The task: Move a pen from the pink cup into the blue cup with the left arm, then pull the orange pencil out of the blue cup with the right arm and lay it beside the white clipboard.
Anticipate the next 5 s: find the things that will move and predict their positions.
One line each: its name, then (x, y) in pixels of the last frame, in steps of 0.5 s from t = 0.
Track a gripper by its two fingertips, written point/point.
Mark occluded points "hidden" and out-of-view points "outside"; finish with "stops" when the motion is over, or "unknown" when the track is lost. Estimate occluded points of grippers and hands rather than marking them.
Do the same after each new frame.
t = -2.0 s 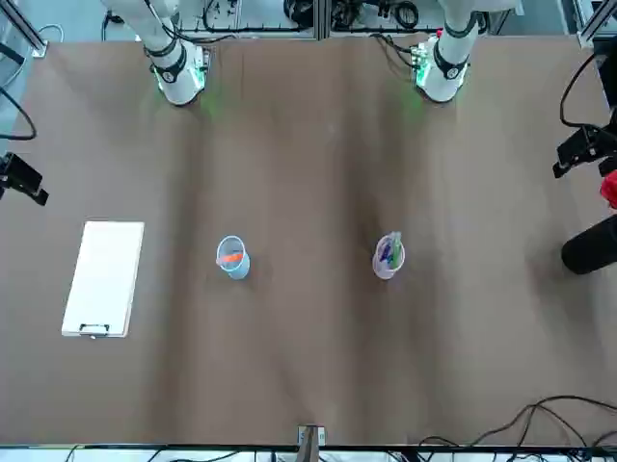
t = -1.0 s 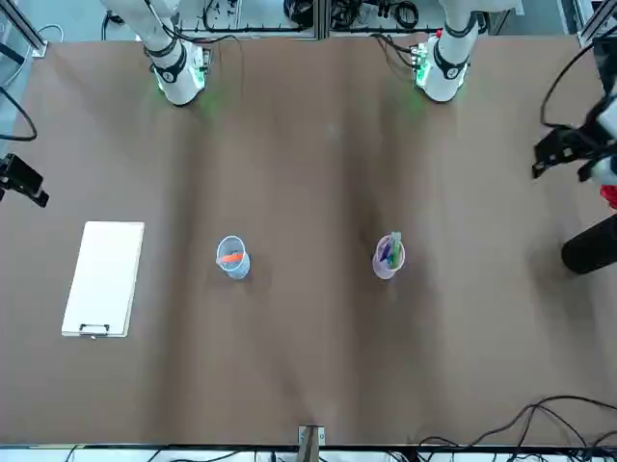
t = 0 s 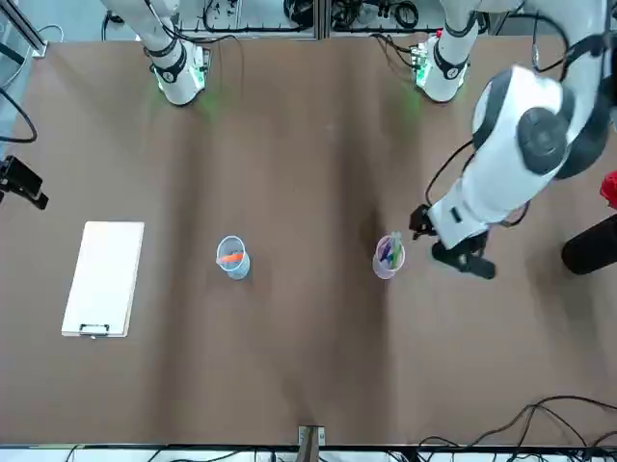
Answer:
left gripper: (44, 209)/(48, 199) (43, 210)/(47, 200) (43, 212)/(46, 201) (43, 212)/(47, 202) (47, 213)/(51, 203) (46, 217)/(50, 207) (47, 225)/(51, 214) (49, 237)/(53, 226) (49, 239)/(53, 228) (51, 235)/(55, 224) (48, 231)/(52, 221)
right gripper: (415, 239)/(449, 252) (388, 244)/(415, 261) (380, 249)/(407, 264) (383, 245)/(406, 260) (385, 240)/(402, 249) (388, 239)/(399, 245) (390, 239)/(396, 243) (390, 240)/(395, 243) (390, 240)/(395, 243) (389, 242)/(394, 244) (372, 237)/(377, 239)

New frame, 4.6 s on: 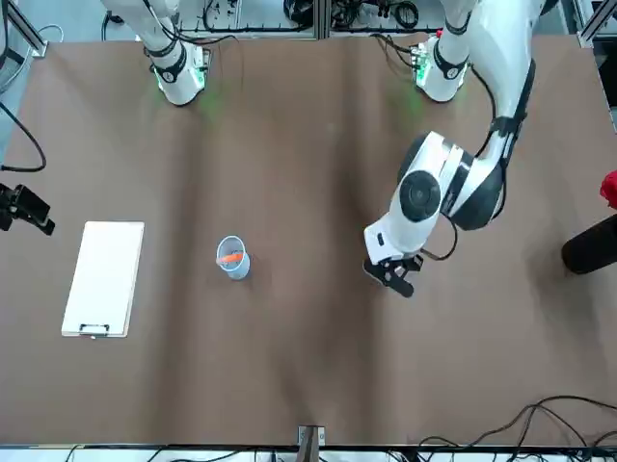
blue pen: hidden hidden hidden (275, 226) (254, 235) (240, 230) (240, 235) (235, 253) stops
left gripper: (51, 235)/(55, 224) (47, 231)/(51, 220) (43, 226)/(47, 216) (44, 226)/(48, 216) (45, 226)/(50, 217) (49, 226)/(53, 216) (59, 226)/(63, 216) (54, 226)/(58, 216) (64, 227)/(67, 216) (93, 232)/(97, 221) (144, 249)/(146, 240)
right gripper: (389, 242)/(393, 244) (367, 235)/(373, 238) (346, 229)/(352, 232) (283, 230)/(290, 234) (251, 235)/(257, 238) (236, 231)/(244, 234) (236, 233)/(243, 236) (227, 226)/(248, 235) (243, 230)/(278, 239) (296, 246)/(335, 247) (366, 248)/(409, 249)

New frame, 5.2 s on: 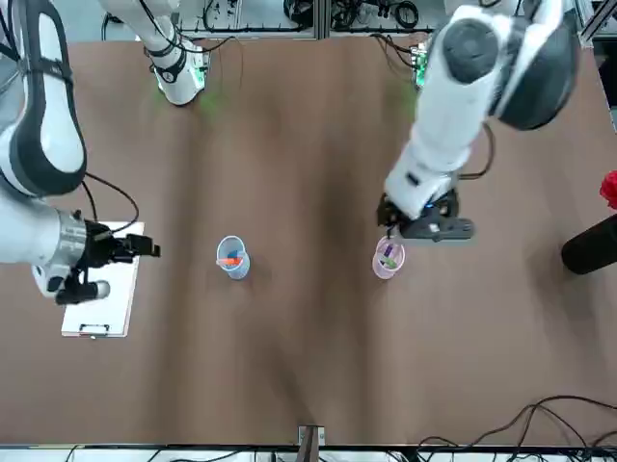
left gripper: (159, 256)/(160, 246) (196, 275)/(196, 268) (218, 274)/(218, 266) (220, 271)/(220, 263) (222, 268)/(222, 260) (224, 267)/(224, 259) (225, 266)/(225, 259) (224, 265)/(224, 259) (224, 265)/(224, 260) (223, 265)/(223, 260) (217, 262)/(216, 257)
right gripper: (388, 238)/(433, 239) (480, 217)/(526, 218) (534, 204)/(579, 203) (535, 194)/(580, 192) (536, 185)/(580, 181) (534, 180)/(578, 179) stops

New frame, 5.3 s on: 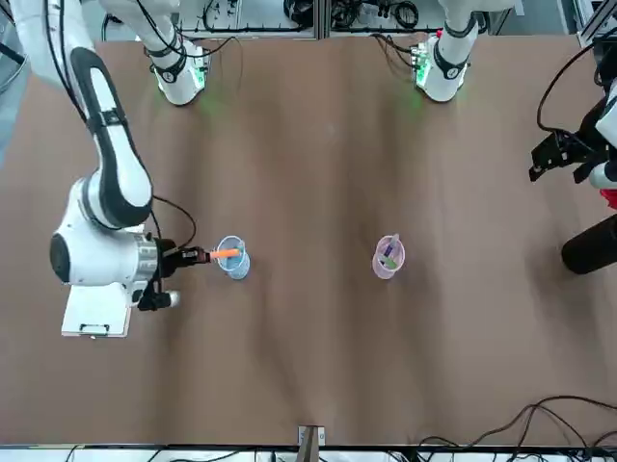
orange pencil: (222, 254) (199, 248) (160, 244) (137, 250) (140, 258) (142, 266) (145, 273) (150, 277) (151, 282) (149, 286) (148, 288)
left gripper: (211, 259)/(210, 254) (188, 254)/(187, 249) (153, 249)/(152, 244) (131, 256)/(130, 252) (135, 268)/(133, 263) (138, 279)/(135, 275) (143, 289)/(139, 285) (149, 297)/(144, 293) (152, 304)/(147, 301) (150, 309)/(145, 306) (139, 310)/(135, 307)

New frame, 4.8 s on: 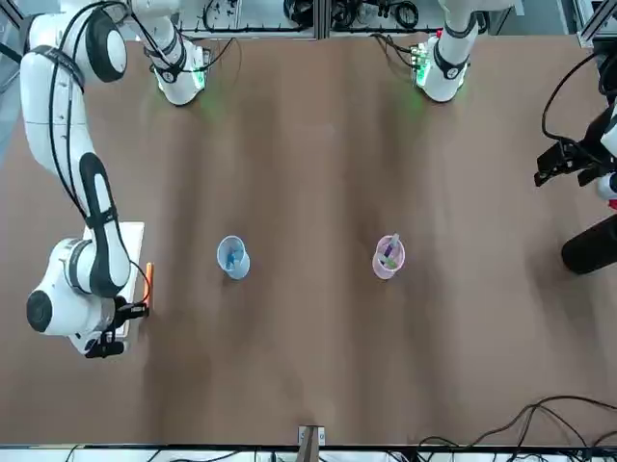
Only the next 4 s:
left gripper: (149, 311)/(145, 308) (122, 310)/(120, 305) (95, 308)/(95, 302) (68, 307)/(70, 298) (49, 262)/(52, 252) (48, 229)/(52, 218) (58, 219)/(62, 208) (66, 219)/(70, 209) (71, 219)/(75, 209)

